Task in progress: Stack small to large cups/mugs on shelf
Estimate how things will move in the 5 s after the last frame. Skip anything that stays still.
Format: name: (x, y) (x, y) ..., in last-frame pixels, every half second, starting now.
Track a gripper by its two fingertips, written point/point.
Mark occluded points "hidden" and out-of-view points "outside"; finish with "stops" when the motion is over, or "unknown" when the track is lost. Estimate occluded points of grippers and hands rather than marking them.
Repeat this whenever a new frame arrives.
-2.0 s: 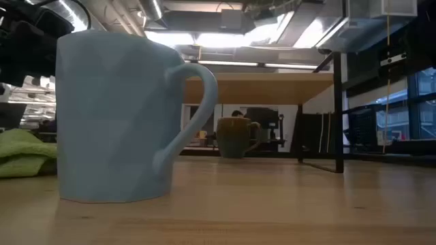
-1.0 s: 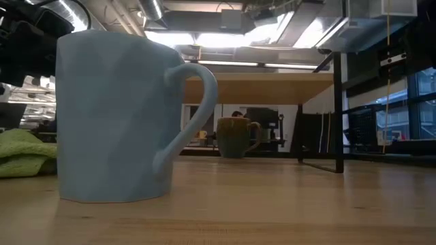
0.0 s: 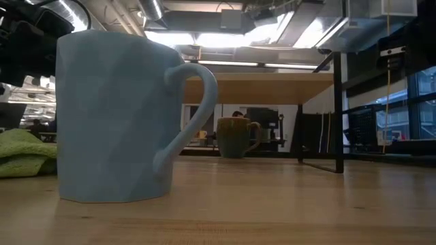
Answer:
right gripper: (377, 71)/(391, 70) (377, 76)/(391, 74) (377, 76)/(391, 74) (376, 76)/(391, 75) (375, 65)/(391, 65) (350, 44)/(372, 47) (291, 40)/(324, 42) (254, 59)/(282, 60) (247, 83)/(267, 84) (243, 99)/(261, 101) (242, 116)/(252, 120)

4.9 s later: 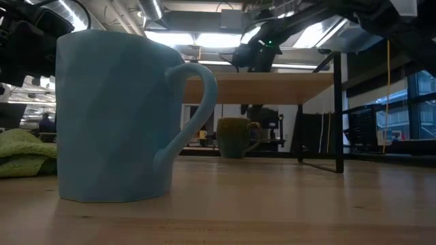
green and brown glazed mug: (236, 137) (236, 137) (236, 137) (235, 137) (233, 132) (229, 125) (232, 113) (240, 89) (247, 64) (249, 46) (248, 45)
right gripper: (242, 115)/(251, 119) (242, 122)/(253, 125) (242, 125)/(253, 127) (243, 127)/(251, 128) (242, 122)/(249, 123) (240, 115)/(247, 117) (243, 103)/(250, 105) (251, 78)/(258, 80) (258, 54)/(265, 55) (261, 35)/(269, 37) (261, 34)/(269, 35)

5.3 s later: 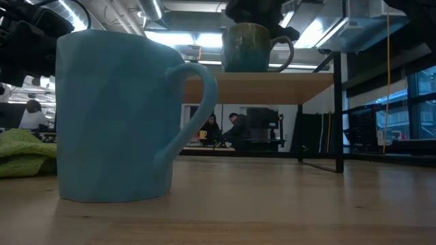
left gripper: (60, 76)/(76, 76) (60, 76)/(76, 76) (60, 76)/(76, 76) (60, 76)/(76, 76) (61, 75)/(77, 75) (63, 73)/(78, 73) (67, 48)/(79, 48) outside outside outside (199, 61)/(206, 60)
right gripper: (263, 40)/(271, 41) (263, 38)/(271, 39) (258, 35)/(271, 36) (256, 29)/(269, 32) (258, 27)/(269, 29) (255, 20)/(267, 18) (255, 20)/(267, 17) (260, 16)/(271, 14) (270, 12)/(280, 12) (279, 25)/(288, 26) (291, 40)/(300, 41)

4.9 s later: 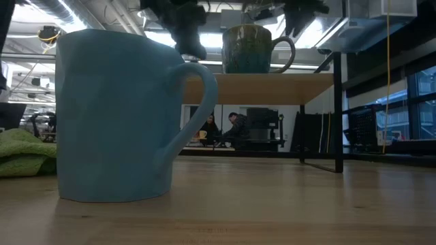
left gripper: (198, 59)/(204, 57) (204, 71)/(210, 69) (208, 75)/(214, 73) (207, 72)/(213, 69) (212, 68)/(218, 66) (217, 73)/(224, 72) (220, 78)/(227, 76) (220, 78)/(227, 77) (221, 79)/(228, 77) (216, 79)/(223, 78) (211, 79)/(218, 77)
right gripper: (286, 36)/(294, 37) (312, 56)/(321, 55) (306, 62)/(314, 63) (299, 56)/(304, 58) (289, 51)/(293, 53) (285, 48)/(289, 50) (284, 46)/(289, 48) (283, 45)/(287, 46) (281, 44)/(285, 45) (286, 46)/(290, 47) (292, 48)/(296, 49)

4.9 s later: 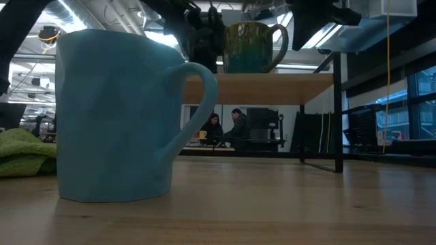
green and brown glazed mug: (252, 50) (255, 50) (257, 49) (259, 49) (260, 49) (263, 48) stops
left gripper: (210, 79)/(217, 78) (216, 79)/(223, 77) (222, 78)/(229, 77) (225, 78)/(232, 76) (228, 78)/(235, 76) (230, 78)/(237, 76) (232, 78)/(239, 76) stops
right gripper: (292, 49)/(297, 50) (289, 43)/(293, 45) (285, 37)/(290, 39) (294, 39)/(298, 40) (300, 42)/(304, 43) (297, 39)/(302, 41) (296, 38)/(300, 39) (294, 37)/(299, 38) (289, 35)/(293, 36) (287, 33)/(291, 35) (289, 31)/(293, 33)

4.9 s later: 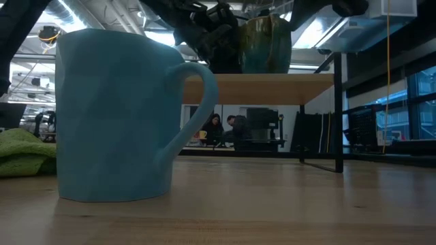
left gripper: (236, 79)/(243, 77) (231, 79)/(238, 77) (226, 80)/(233, 77) (232, 78)/(239, 76) (237, 78)/(244, 76) (238, 78)/(245, 76) (236, 78)/(243, 76) (223, 77)/(229, 75) (204, 62)/(210, 60) (208, 62)/(213, 60) (217, 67)/(223, 64)
right gripper: (288, 31)/(292, 32) (294, 33)/(298, 35) (300, 36)/(304, 38) (301, 37)/(305, 38) (296, 35)/(300, 36) (292, 33)/(296, 34) (296, 35)/(300, 37) (303, 34)/(307, 35) (310, 23)/(321, 28) (312, 20)/(324, 26) (313, 20)/(324, 26)

